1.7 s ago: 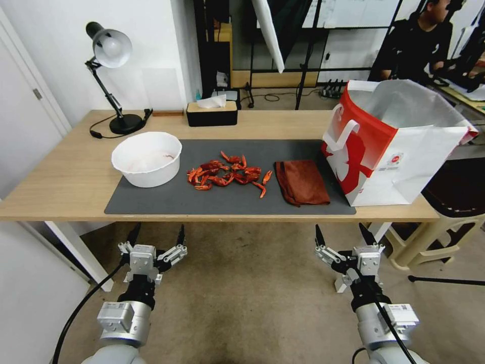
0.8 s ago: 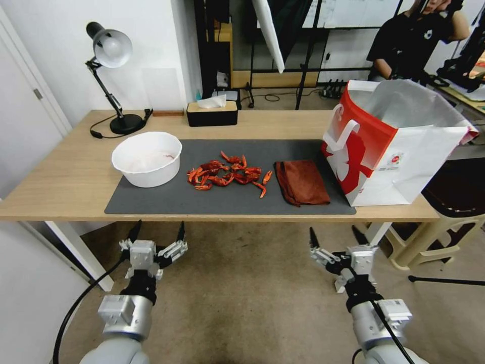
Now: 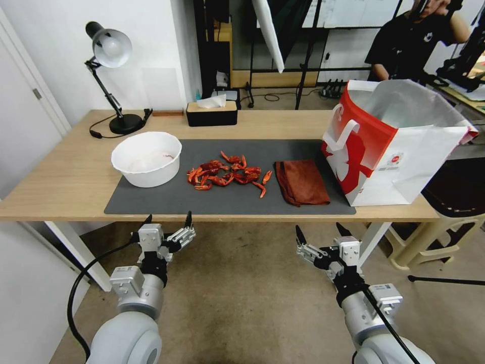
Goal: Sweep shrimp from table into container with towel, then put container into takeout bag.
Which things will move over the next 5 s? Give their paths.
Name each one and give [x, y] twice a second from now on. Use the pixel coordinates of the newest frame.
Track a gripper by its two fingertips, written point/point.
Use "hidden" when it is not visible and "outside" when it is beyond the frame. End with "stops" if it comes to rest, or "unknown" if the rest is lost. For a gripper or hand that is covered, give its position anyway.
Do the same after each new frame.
robot's left gripper: [151, 217]/[189, 214] [153, 219]/[190, 216] [141, 205]/[178, 199] [116, 159]/[152, 159] [138, 135]/[162, 158] [142, 150]/[148, 180] [149, 154]/[144, 183] [152, 160]/[143, 187] [150, 172]/[144, 185] [146, 181]/[146, 181] [138, 189]/[138, 189]
robot's right gripper: [337, 224]/[298, 226] [337, 226]/[298, 228] [337, 227]/[299, 229] [334, 227]/[296, 230] [331, 230]/[293, 234] [328, 231]/[291, 236] [328, 234]/[291, 239] [327, 235]/[290, 240] stops

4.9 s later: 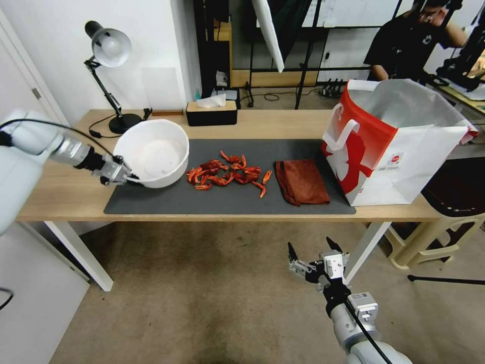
white plastic container: [152, 153] [168, 203] [184, 252] [193, 279] [199, 270] [213, 262] [225, 254] [235, 248] [240, 244] [236, 244] [234, 242]
robot's left gripper: [142, 184]/[142, 184] [145, 212]/[145, 212] [168, 287]/[167, 288] [166, 313]/[166, 313] [175, 298]/[174, 298] [188, 284]/[188, 284] [202, 271]/[202, 271] [211, 267]/[211, 267] [212, 260]/[212, 260] [208, 262]/[207, 262] [208, 263]/[208, 263]
robot's right gripper: [327, 238]/[290, 244] [329, 238]/[292, 243] [334, 237]/[296, 242] [339, 235]/[299, 239] [340, 234]/[300, 238] [339, 233]/[299, 237] [339, 229]/[299, 233] [336, 213]/[297, 218] [339, 200]/[303, 203] [337, 182]/[303, 186] [335, 176]/[303, 178]

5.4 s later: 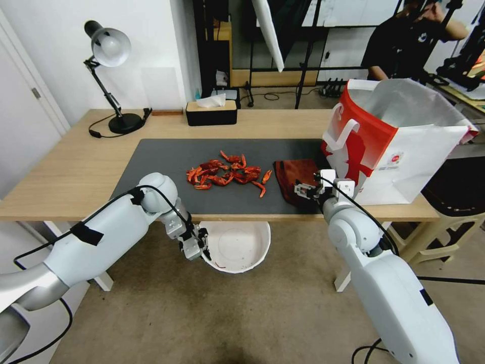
reddish-brown towel: [302, 183] [300, 182] [299, 180] [299, 180] [289, 149] [274, 153] [263, 166] [253, 178] [245, 189] [241, 196] [242, 202]
pile of red shrimp: [228, 174] [228, 174] [228, 174] [228, 174] [228, 174] [228, 174] [226, 175] [222, 179] [219, 183] [217, 188] [217, 193]
robot's right gripper: [328, 180]/[297, 180] [319, 184]/[291, 184] [313, 186]/[300, 186] [308, 185]/[306, 185] [299, 152]/[297, 152] [285, 158]/[283, 159] [270, 172]/[269, 173] [265, 180]/[263, 181] [257, 191]/[255, 192] [252, 202]/[250, 203] [253, 208]/[251, 210]

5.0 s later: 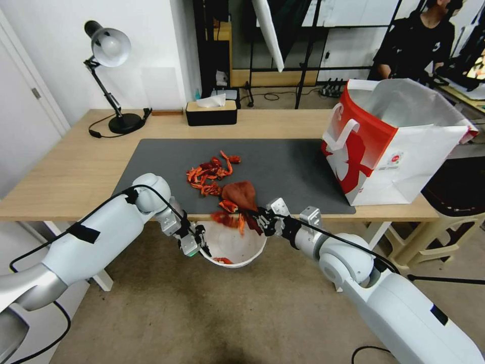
white plastic container: [231, 234] [228, 233] [226, 233] [225, 233] [220, 234] [217, 232] [211, 233] [204, 234] stops
reddish-brown towel: [242, 202] [242, 210] [238, 217] [246, 165] [255, 139] [248, 137] [231, 147] [215, 156] [208, 164] [209, 170] [208, 177]
pile of red shrimp: [217, 193] [215, 204] [214, 206] [212, 207] [212, 205] [210, 204] [208, 205] [203, 207] [199, 209] [199, 211] [198, 215]
robot's left gripper: [209, 255]/[209, 255] [206, 254]/[206, 254] [205, 255]/[205, 255] [204, 255]/[204, 255] [198, 256]/[198, 256] [194, 252]/[194, 252] [190, 253]/[190, 253] [181, 260]/[181, 260] [180, 260]/[180, 260] [183, 258]/[183, 258] [184, 259]/[184, 259]
robot's right gripper: [253, 208]/[251, 210] [253, 216]/[252, 218] [250, 223]/[248, 224] [258, 178]/[256, 179] [267, 144]/[265, 145] [259, 134]/[257, 135] [241, 150]/[240, 151] [224, 161]/[222, 163] [219, 169]/[217, 170] [221, 177]/[220, 178] [219, 183]/[218, 185]

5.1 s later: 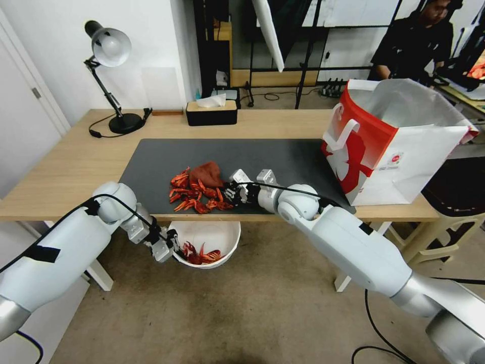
white plastic container: [204, 234] [205, 233] [206, 233] [206, 232] [203, 231] [197, 232] stops
reddish-brown towel: [208, 178] [211, 184] [212, 189] [214, 194] [215, 197] [213, 200] [211, 206] [209, 212] [208, 192] [212, 165] [237, 148]
pile of red shrimp: [198, 215] [199, 218] [199, 222] [198, 223] [197, 224] [194, 224] [193, 228] [193, 233] stops
robot's left gripper: [184, 259]/[184, 259] [186, 258]/[186, 258] [186, 256]/[186, 257] [186, 256]/[185, 256] [184, 256]/[184, 256] [177, 256]/[177, 256] [178, 255]/[178, 255] [179, 255]/[178, 255] [178, 257]/[178, 257] [174, 259]/[174, 259] [179, 260]/[179, 260]
robot's right gripper: [219, 185]/[218, 187] [223, 192]/[221, 194] [223, 196]/[221, 198] [226, 200]/[224, 202] [228, 204]/[226, 206] [226, 206]/[224, 208] [224, 211]/[222, 213] [222, 218]/[220, 220] [223, 211]/[221, 212] [222, 169]/[220, 169] [251, 153]/[249, 153]

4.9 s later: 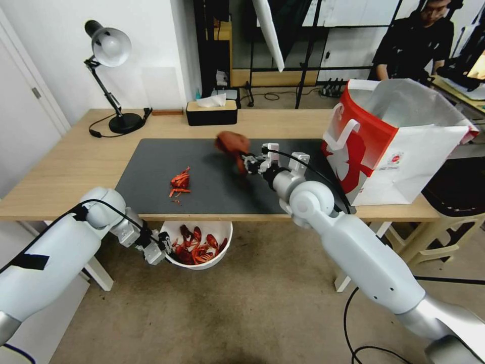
white plastic container: [196, 235] [198, 234] [194, 233] [192, 232] [191, 231] [190, 231] [188, 231] stops
reddish-brown towel: [233, 147] [251, 153] [219, 148] [199, 160] [189, 169] [184, 177] [183, 186] [184, 195] [186, 205] [187, 217] [188, 224]
pile of red shrimp: [194, 236] [196, 234] [193, 233] [191, 233] [190, 234] [187, 235] [186, 236] [185, 238] [185, 241] stops
robot's left gripper: [178, 261]/[178, 261] [180, 259]/[180, 260] [176, 258]/[176, 258] [174, 257]/[174, 257] [172, 255]/[172, 255] [169, 253]/[169, 253] [167, 254]/[167, 254] stops
robot's right gripper: [243, 152]/[242, 152] [256, 156]/[255, 156] [228, 148]/[226, 149] [209, 165]/[208, 166] [200, 174]/[198, 175] [197, 182]/[195, 183] [196, 191]/[195, 193] [197, 197]/[196, 199] [200, 208]/[199, 210] [203, 220]/[202, 222] [201, 231]/[200, 233]

